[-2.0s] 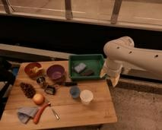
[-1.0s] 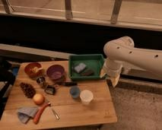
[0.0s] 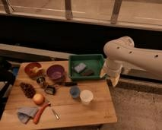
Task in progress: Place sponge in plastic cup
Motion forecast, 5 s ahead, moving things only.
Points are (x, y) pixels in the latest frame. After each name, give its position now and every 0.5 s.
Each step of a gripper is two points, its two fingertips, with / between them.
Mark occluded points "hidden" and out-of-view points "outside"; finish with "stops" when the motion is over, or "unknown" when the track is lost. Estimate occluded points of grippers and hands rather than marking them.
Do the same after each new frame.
robot's right gripper: (103, 77)/(117, 86) (101, 75)/(116, 84) (101, 74)/(115, 84) (101, 74)/(115, 84) (99, 74)/(113, 83) (92, 70)/(105, 78) (92, 70)/(105, 78) (87, 67)/(100, 75) (82, 64)/(95, 72) (82, 63)/(94, 71) (79, 58)/(89, 66)

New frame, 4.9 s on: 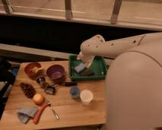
blue sponge: (80, 68) (80, 68) (80, 68) hidden hidden hidden hidden hidden hidden hidden (81, 61)
robot's right gripper: (79, 59)/(90, 67) (76, 56)/(86, 65) (76, 57)/(86, 66) (75, 59)/(84, 68) (74, 60)/(83, 68) (76, 61)/(84, 69) (78, 61)/(86, 69) (80, 63)/(84, 68) (82, 65)/(82, 66) (83, 62)/(83, 63) (85, 59)/(85, 60)

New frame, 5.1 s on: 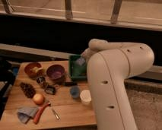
blue sponge: (81, 61) (82, 64) (83, 68) (85, 72) (85, 75) (85, 77) (80, 80) (76, 83) (74, 86) (73, 88) (74, 89)
robot's right gripper: (86, 59)/(86, 60) (89, 63)/(89, 64) (88, 66)/(89, 66) (87, 72)/(88, 73) (87, 74)/(88, 74) (88, 75)/(89, 75) (84, 77)/(85, 77) (79, 80)/(80, 80) (74, 82)/(80, 85) (70, 82)/(80, 89) (70, 82)/(82, 89)

